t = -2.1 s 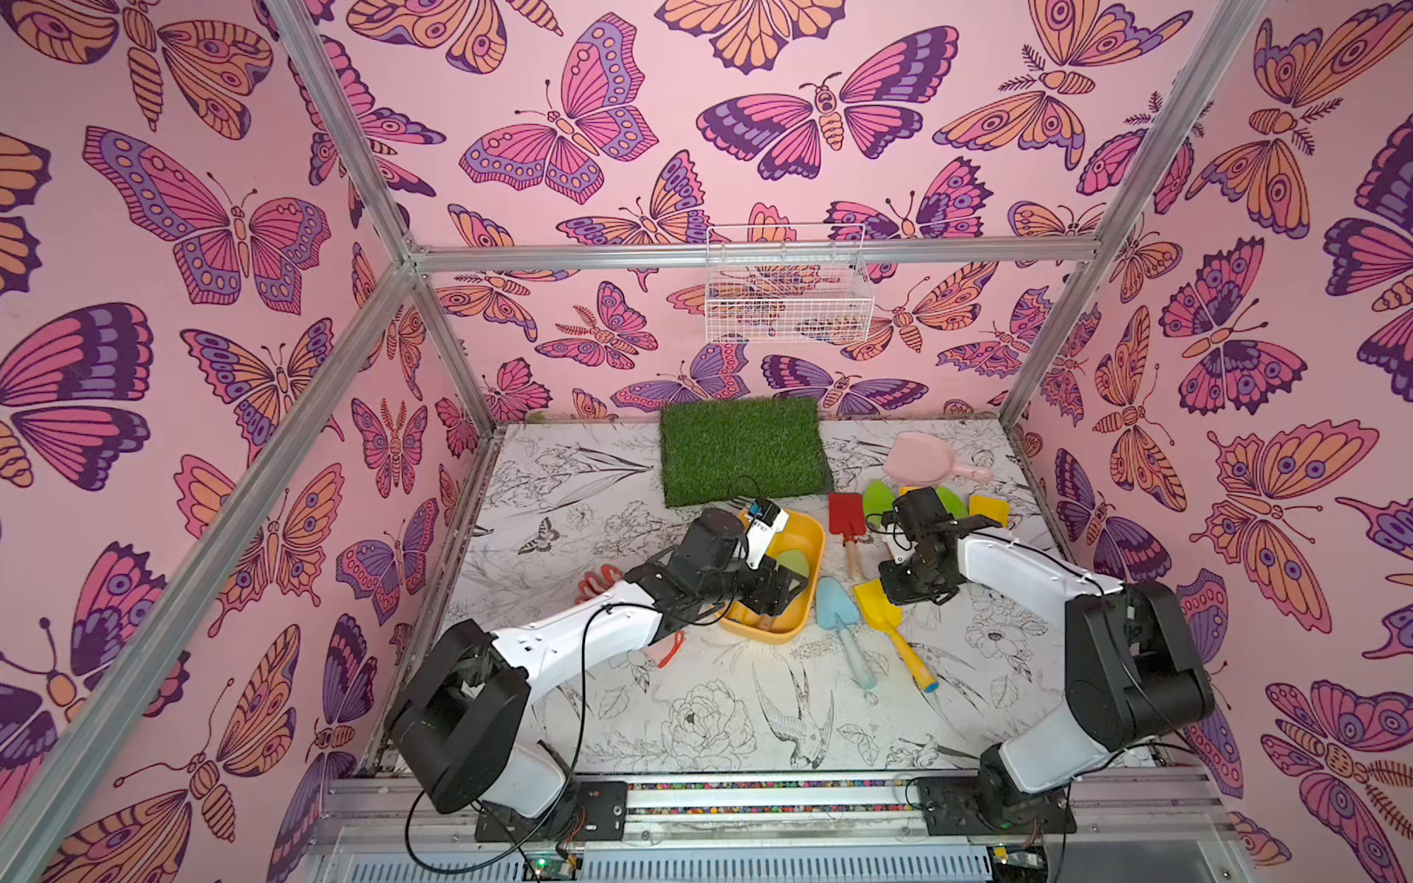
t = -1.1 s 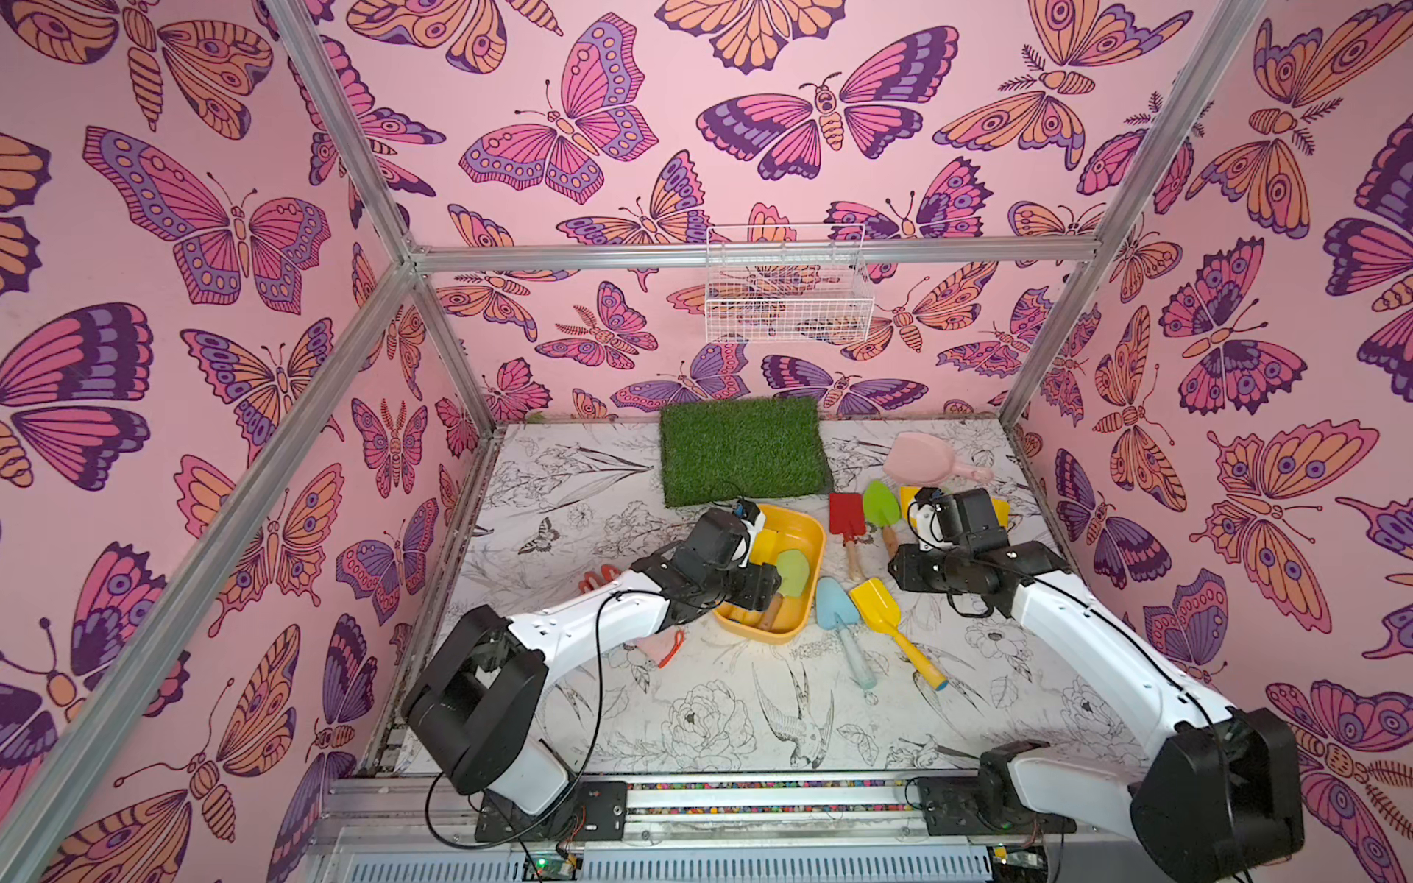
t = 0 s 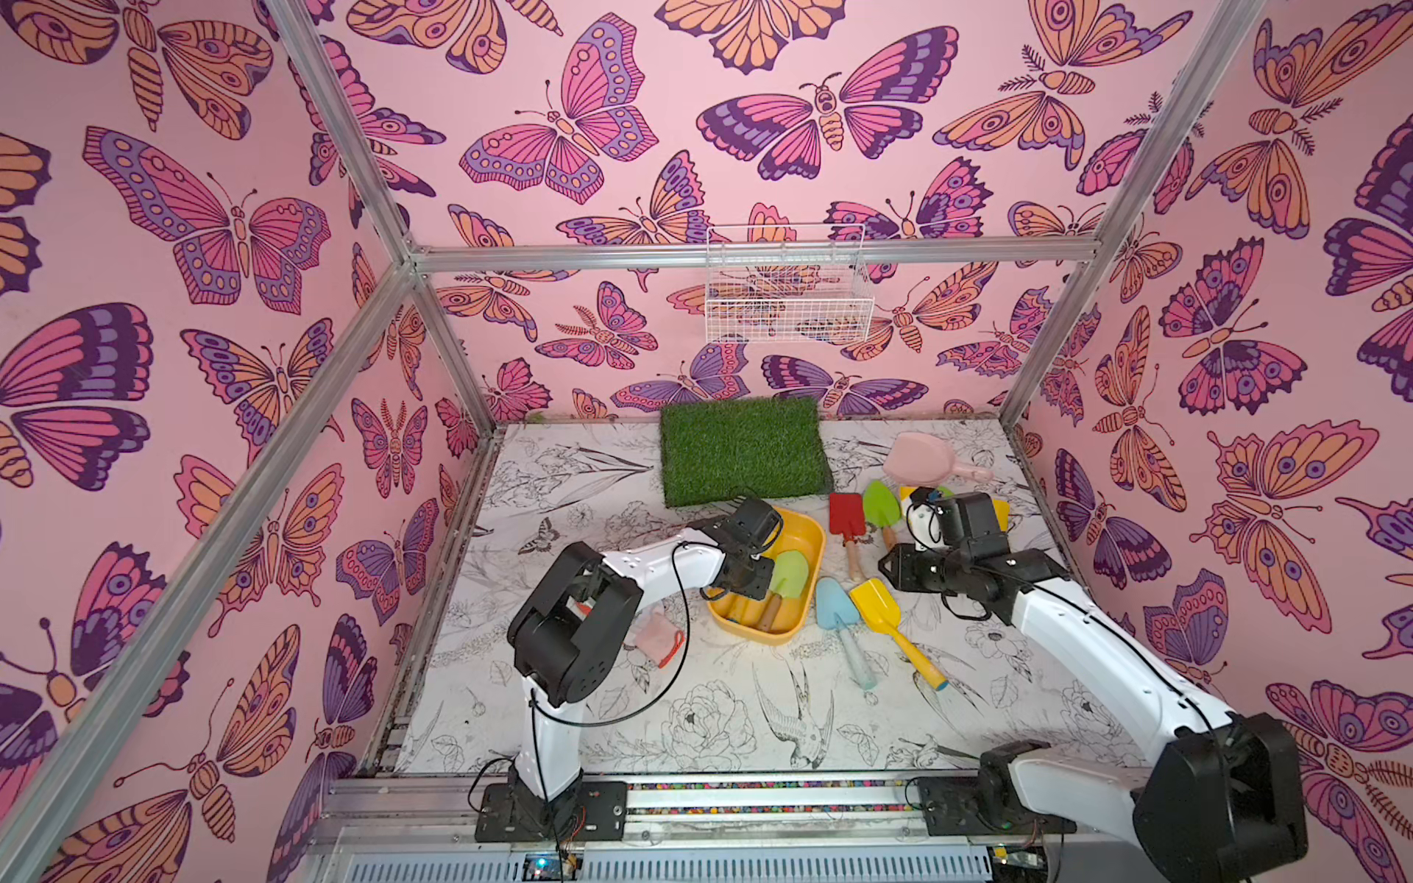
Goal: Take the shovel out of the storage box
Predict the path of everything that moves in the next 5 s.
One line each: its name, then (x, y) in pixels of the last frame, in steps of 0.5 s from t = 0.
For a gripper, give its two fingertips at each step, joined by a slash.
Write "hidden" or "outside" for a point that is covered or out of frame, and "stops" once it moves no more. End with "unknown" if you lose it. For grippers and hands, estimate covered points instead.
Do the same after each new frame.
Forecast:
yellow shovel with blue handle tip: (755, 574) (755, 574) (751, 565) (769, 555) (794, 557) (809, 567) (819, 572) (845, 583) (905, 594) (958, 606) (954, 617)
left gripper: (766, 585)/(740, 592) (755, 589)/(740, 587) (753, 583)/(737, 581) (767, 579)/(754, 583) (796, 573)/(781, 590) (809, 585)/(792, 601) (824, 590)/(801, 611) (830, 594)/(805, 621) (820, 595)/(795, 624) stops
right gripper: (885, 578)/(885, 550) (885, 578)/(885, 550) (883, 576)/(885, 547) (882, 570)/(879, 543) (868, 563)/(861, 536) (854, 559)/(845, 535) (857, 560)/(850, 540) (877, 567)/(873, 552) (915, 570)/(914, 554) (948, 575)/(951, 560) (944, 586)/(944, 572)

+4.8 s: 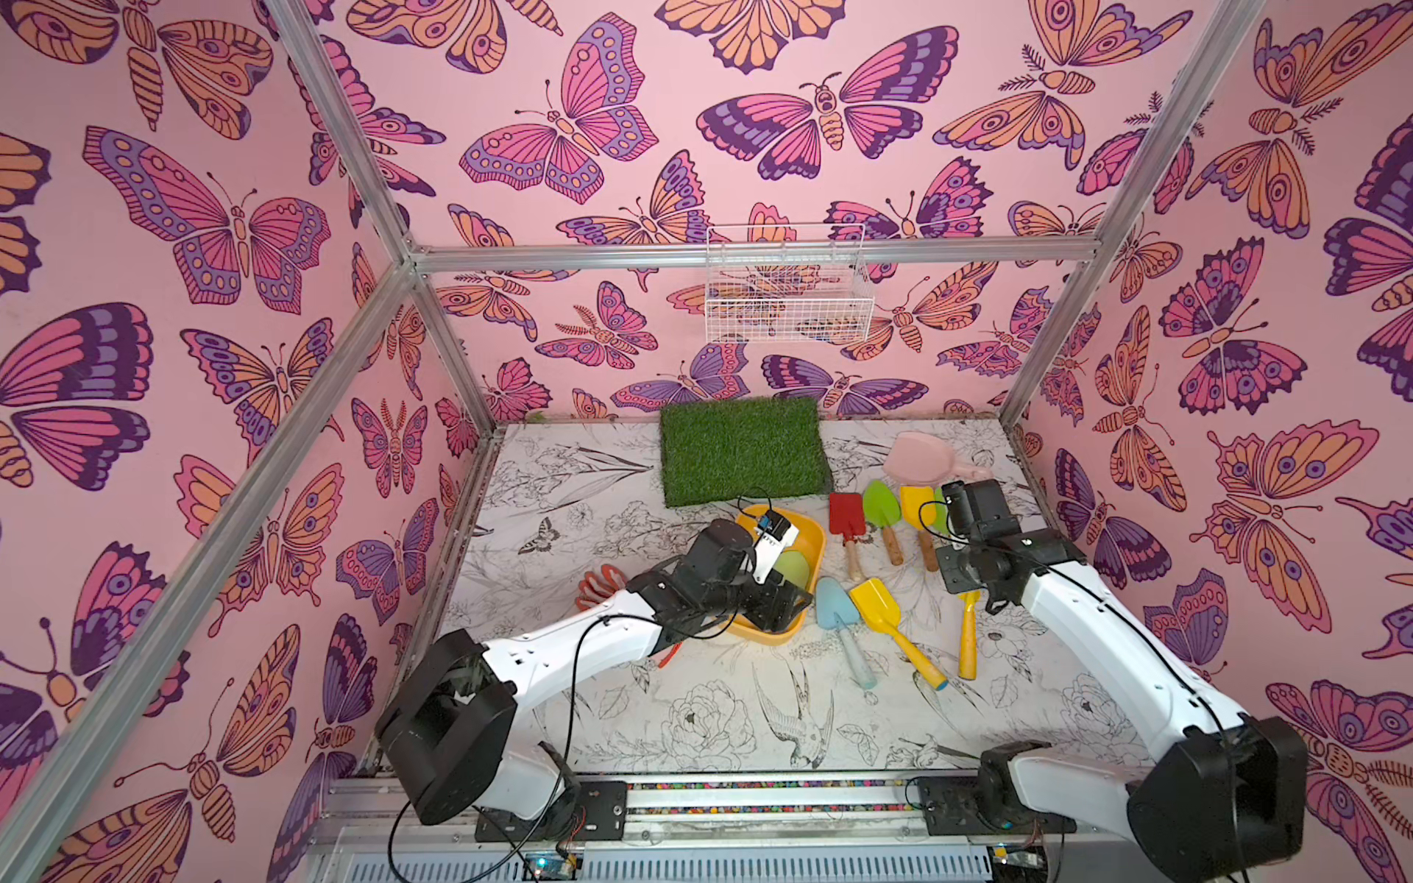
yellow shovel with blue handle tip: (969, 614) (936, 620) (927, 631) stops
left gripper: (810, 596)/(786, 627) (808, 596)/(784, 625) (806, 594)/(782, 625) (803, 592)/(778, 622) (799, 590)/(775, 618) (785, 585)/(767, 616) (783, 593)/(767, 615) (779, 600)/(762, 611) (773, 597)/(758, 604) (767, 595)/(753, 597) (770, 584)/(755, 592)
right gripper: (956, 583)/(960, 570) (929, 589)/(925, 574) (927, 596)/(923, 578) (932, 592)/(926, 568) (936, 587)/(929, 557) (932, 571)/(934, 540) (921, 571)/(926, 540) stops

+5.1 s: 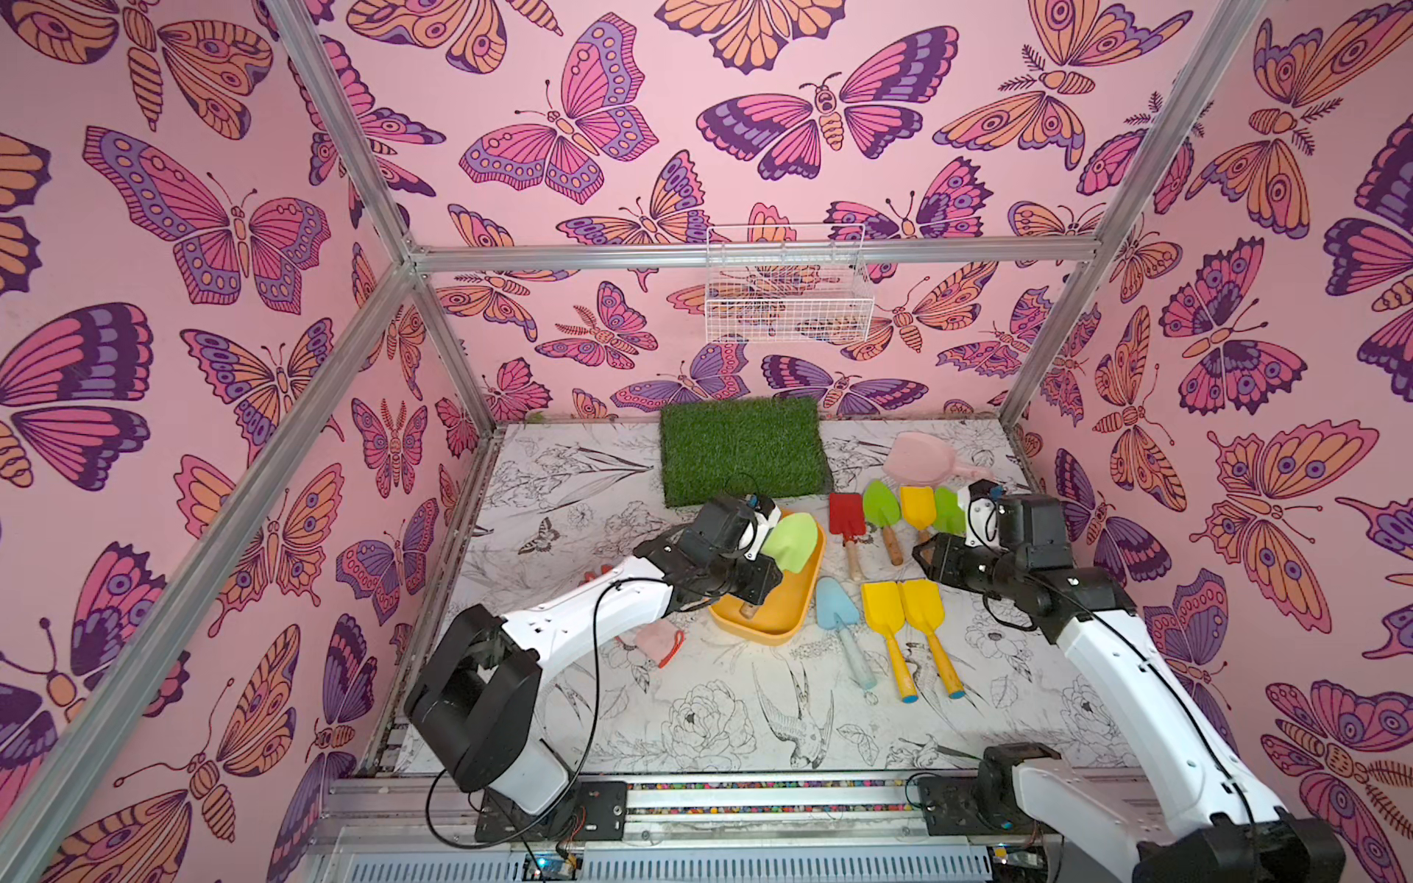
light green shovel with wooden handle: (779, 558) (815, 552) (844, 562) (863, 568) (896, 569) (957, 584) (984, 622) (972, 648) (974, 641) stops
left gripper: (773, 581)/(757, 592) (810, 574)/(790, 587) (840, 583)/(820, 598) (862, 590)/(834, 613) (847, 596)/(820, 622) (807, 607)/(780, 637) (792, 616)/(763, 647) (790, 623)/(762, 651) (790, 622)/(762, 651) (786, 614)/(760, 644) (767, 586)/(751, 624)
right gripper: (916, 570)/(921, 541) (910, 570)/(903, 543) (903, 568)/(893, 543) (902, 562)/(894, 547) (928, 562)/(924, 547) (966, 565)/(963, 547) (976, 583)/(968, 567) (967, 606)/(956, 592) (970, 601)/(957, 576) (972, 593)/(960, 562) (963, 587)/(960, 554)

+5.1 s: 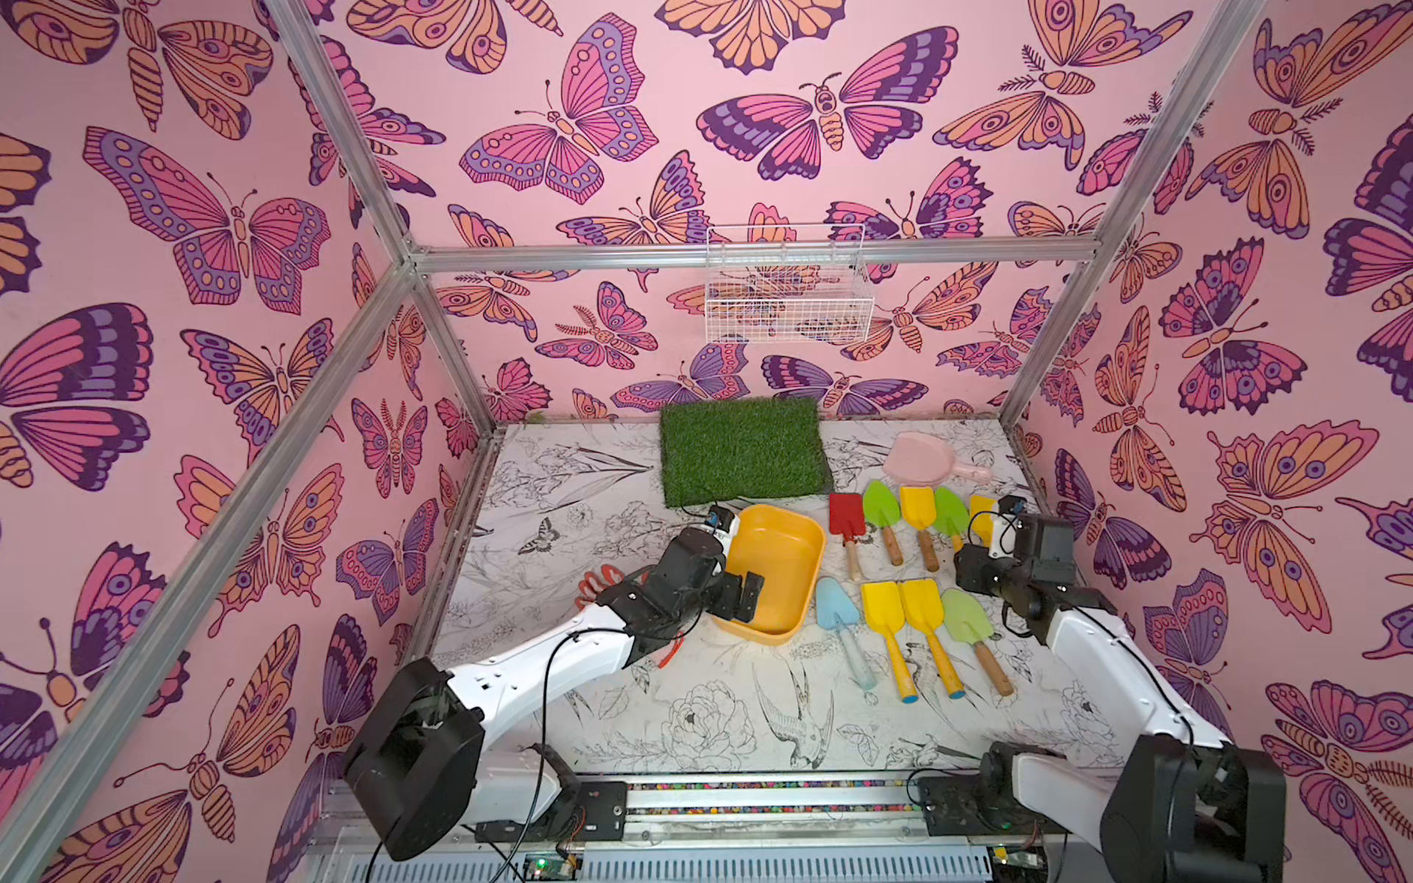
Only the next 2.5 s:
left gripper: (762, 578)/(748, 618) (668, 570)/(687, 591) (575, 561)/(626, 564) (523, 561)/(596, 552) (533, 566)/(608, 559) (539, 565)/(612, 561)
right gripper: (960, 585)/(960, 552) (954, 576)/(970, 550) (947, 566)/(979, 548) (940, 560)/(983, 546) stops

